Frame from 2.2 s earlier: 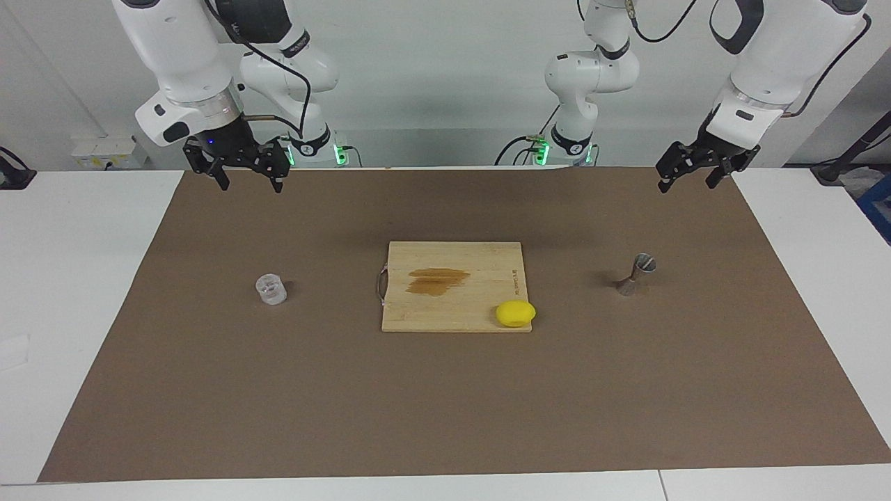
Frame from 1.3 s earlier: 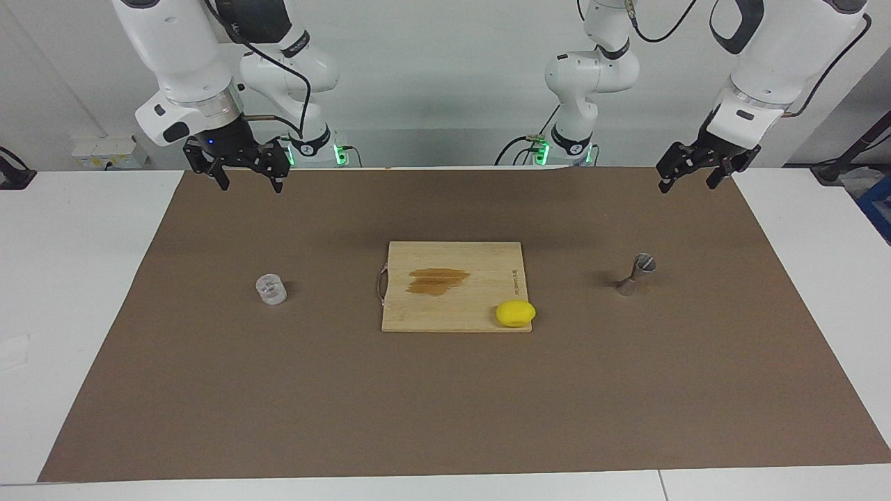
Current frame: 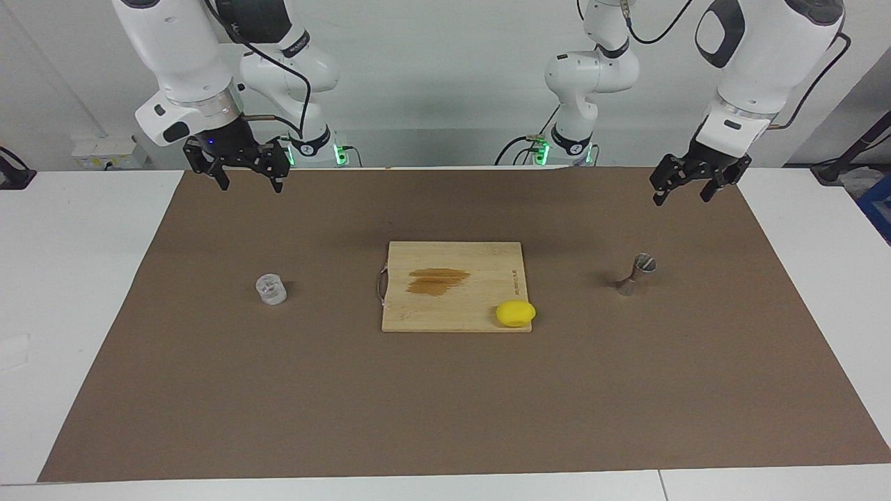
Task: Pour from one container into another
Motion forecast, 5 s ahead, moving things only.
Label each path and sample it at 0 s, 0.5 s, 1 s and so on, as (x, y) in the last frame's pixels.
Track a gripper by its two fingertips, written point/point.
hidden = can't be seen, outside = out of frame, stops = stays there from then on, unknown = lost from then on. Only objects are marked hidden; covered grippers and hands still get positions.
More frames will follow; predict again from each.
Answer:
robot's left gripper: (660, 202)/(703, 198) (645, 228)/(686, 224) (641, 236)/(681, 232) (639, 236)/(679, 232) (637, 230)/(676, 227) (647, 228)/(686, 226) (670, 228)/(710, 236) (677, 232)/(714, 254) (677, 237)/(705, 269) (668, 238)/(688, 273) (663, 236)/(679, 270)

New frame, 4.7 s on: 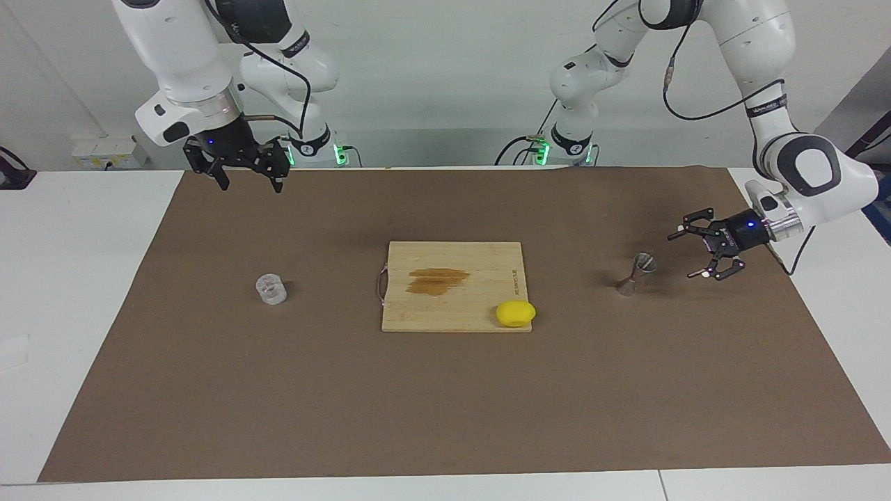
robot's left gripper: (670, 240)/(688, 275) (651, 237)/(665, 271) (642, 241)/(655, 275) (635, 241)/(650, 276) (636, 242)/(651, 276) (633, 245)/(649, 278) (632, 246)/(648, 280) (633, 247)/(648, 279) (632, 250)/(644, 276) stops

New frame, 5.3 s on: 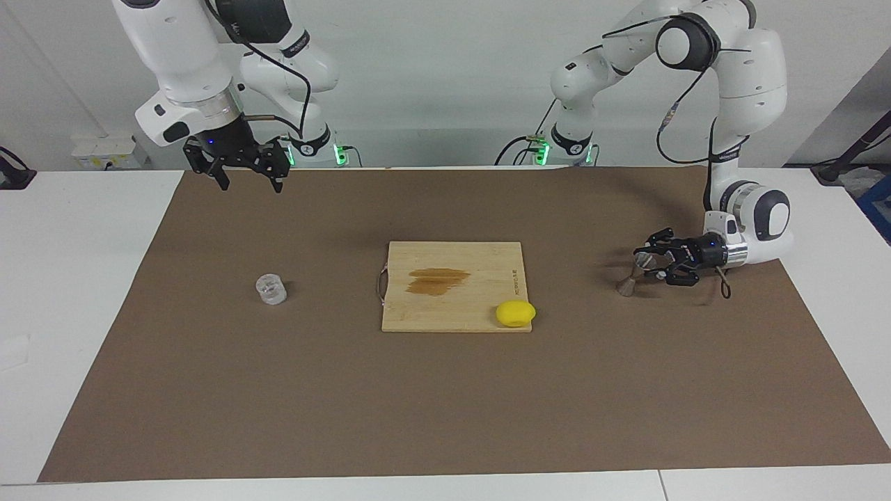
metal jigger: (635, 274) (635, 274) (630, 274) (607, 272) (576, 268) (538, 264) (498, 261) (463, 262) (442, 267) stops
robot's left gripper: (637, 253)/(647, 273) (636, 254)/(646, 272) (633, 254)/(641, 272) (612, 254)/(618, 273) (579, 249)/(581, 269) (542, 242)/(544, 262) (498, 239)/(501, 259) (460, 241)/(463, 261) (436, 246)/(441, 264) (432, 250)/(437, 267) (432, 250)/(439, 272)

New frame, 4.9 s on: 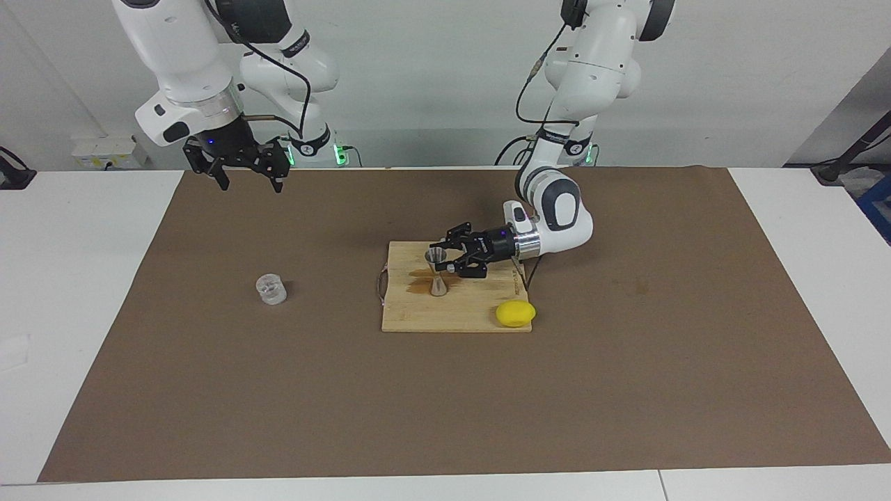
robot's left gripper: (431, 251)/(437, 268) (434, 247)/(445, 277) (441, 251)/(452, 282) (461, 249)/(472, 280) (491, 241)/(503, 270) (537, 230)/(544, 253) (600, 219)/(600, 238) (661, 206)/(655, 225) (718, 193)/(710, 214) (754, 180)/(746, 202) (760, 176)/(762, 201)
robot's right gripper: (228, 186)/(278, 189) (228, 186)/(278, 189) (228, 186)/(278, 189) (229, 184)/(278, 187) (207, 184)/(249, 191) (228, 204)/(247, 226) (242, 220)/(241, 254) (234, 254)/(229, 290) (244, 274)/(241, 308) (265, 276)/(262, 309) (274, 279)/(272, 307)

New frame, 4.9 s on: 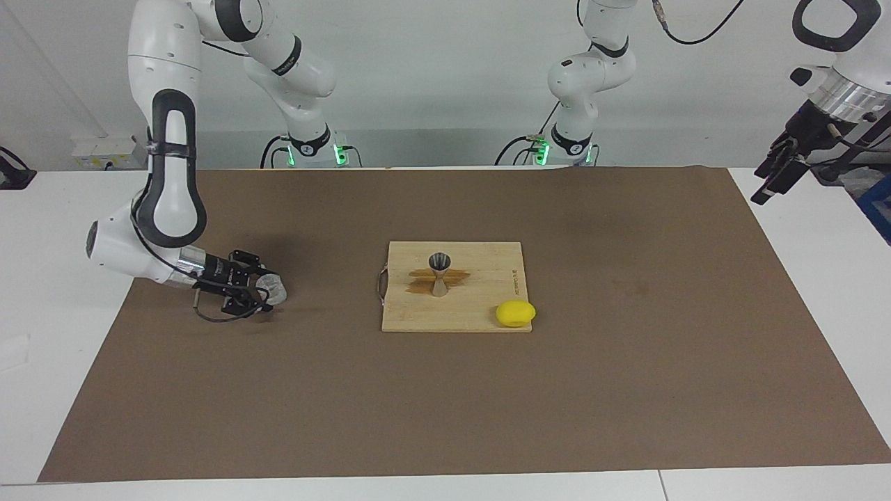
small clear glass: (271, 289) (268, 289) (279, 284) (326, 272) (369, 262) (399, 253) (410, 254) (413, 257) stops
robot's left gripper: (760, 176)/(758, 200) (748, 177)/(760, 206) (723, 179)/(755, 212) (704, 185)/(748, 212) (682, 189)/(729, 203) (662, 191)/(705, 194) (651, 188)/(694, 192) (650, 188)/(694, 192) (651, 189)/(695, 192) (646, 197)/(690, 201) (654, 196)/(697, 199)
robot's right gripper: (273, 277)/(271, 308) (275, 285)/(274, 302) (281, 276)/(276, 296) (326, 268)/(323, 289) (372, 259)/(371, 278) (397, 250)/(399, 268) (409, 252)/(412, 270) (412, 252)/(417, 269) stops

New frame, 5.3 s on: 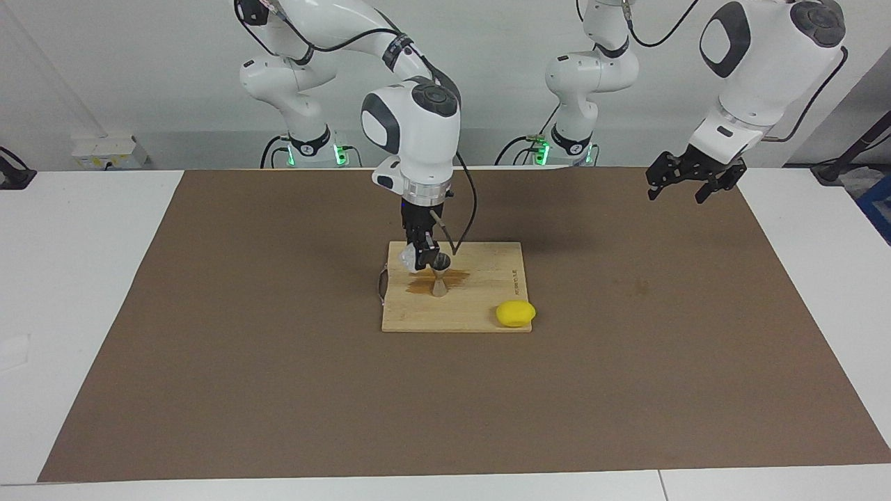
small clear glass: (418, 256) (419, 254) (401, 265) (361, 279) (318, 285) (287, 291) stops
robot's right gripper: (412, 252)/(419, 268) (417, 249)/(421, 267) (404, 259)/(403, 278) (367, 272)/(363, 292) (323, 279)/(317, 298) (294, 285)/(290, 303) (291, 286)/(288, 303) (278, 269)/(276, 300) (268, 257)/(271, 285) (271, 230)/(299, 250) (236, 211)/(281, 219)

